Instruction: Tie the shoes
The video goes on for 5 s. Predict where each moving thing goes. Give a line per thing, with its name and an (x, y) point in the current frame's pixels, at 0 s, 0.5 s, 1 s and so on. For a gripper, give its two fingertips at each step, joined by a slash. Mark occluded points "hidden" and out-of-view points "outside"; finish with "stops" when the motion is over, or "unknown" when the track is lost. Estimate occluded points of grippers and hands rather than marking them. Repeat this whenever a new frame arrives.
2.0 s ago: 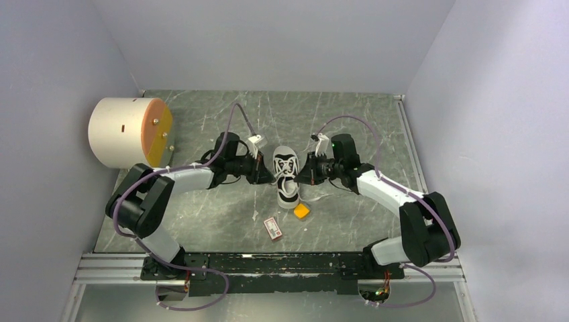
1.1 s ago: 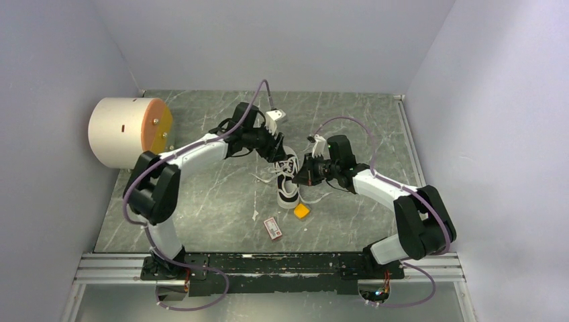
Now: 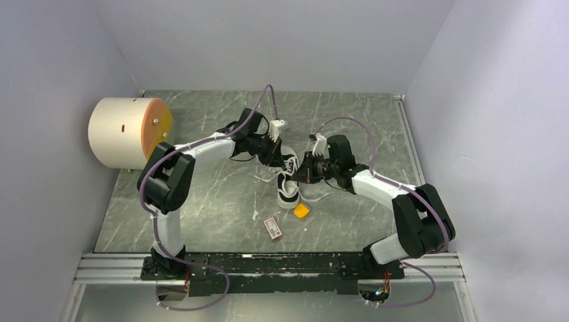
robot's right gripper: (291, 178)/(291, 178) (288, 176)/(288, 176) (286, 172)/(286, 172) (288, 174)/(288, 174) (286, 173)/(286, 173) (286, 173)/(286, 173) (286, 164)/(291, 162) (283, 166)/(286, 164) stops

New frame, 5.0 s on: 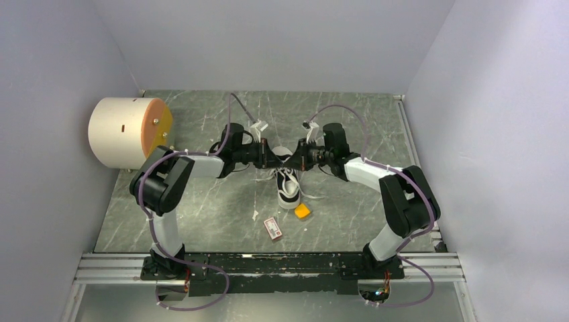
robot's left gripper: (283, 164)/(283, 164) (285, 166)/(285, 166) (286, 165)/(286, 165) (286, 165)/(286, 165) (286, 166)/(286, 166) (286, 165)/(286, 165) (285, 166)/(286, 166) (280, 166)/(283, 167) (280, 154)/(284, 155) (280, 157)/(280, 157) (273, 169)/(273, 169)
robot's right gripper: (284, 165)/(284, 165) (279, 166)/(279, 166) (291, 162)/(298, 162) (292, 164)/(295, 164) (286, 163)/(288, 163) (284, 165)/(286, 165) (287, 165)/(287, 165) (290, 163)/(290, 163) (290, 164)/(290, 164) (293, 167)/(293, 167) (301, 167)/(301, 167)

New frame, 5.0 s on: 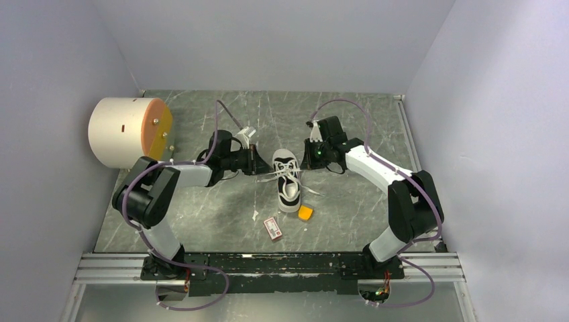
robot's left gripper: (272, 170)/(272, 170) (266, 177)/(266, 177) (261, 187)/(261, 187) (266, 183)/(266, 183) (269, 184)/(269, 184) (268, 185)/(268, 185) (266, 184)/(266, 184) (237, 166)/(253, 170) (189, 112)/(215, 121) (173, 109)/(203, 118) (177, 113)/(206, 122)
robot's right gripper: (302, 167)/(302, 167) (311, 169)/(311, 169) (320, 169)/(320, 169) (291, 159)/(305, 161) (278, 165)/(285, 167) (296, 166)/(296, 166) (303, 169)/(304, 169) (312, 152)/(333, 154) (362, 126)/(393, 131) (378, 123)/(412, 130) (373, 125)/(406, 131)

